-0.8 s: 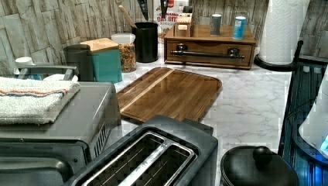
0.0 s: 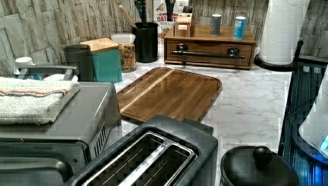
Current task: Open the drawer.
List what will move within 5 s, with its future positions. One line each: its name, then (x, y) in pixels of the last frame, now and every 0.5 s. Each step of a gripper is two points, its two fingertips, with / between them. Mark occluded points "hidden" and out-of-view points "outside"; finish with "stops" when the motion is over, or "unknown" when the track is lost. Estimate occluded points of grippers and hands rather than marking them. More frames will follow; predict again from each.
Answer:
black robot gripper: (145, 25)/(170, 21) (166, 39)/(181, 34) (181, 49)/(187, 42) (189, 49)/(192, 43) (197, 49)/(200, 42) (204, 47)/(207, 41) (205, 45)/(208, 39) (199, 46)/(203, 40) (194, 55)/(198, 49) (194, 64)/(197, 56) (195, 65)/(198, 58)

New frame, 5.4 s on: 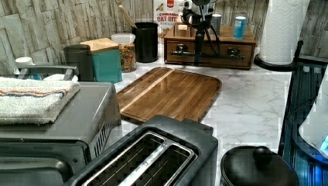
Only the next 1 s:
black robot gripper: (196, 65)/(199, 58) (197, 67)/(200, 60) (196, 72)/(199, 64)

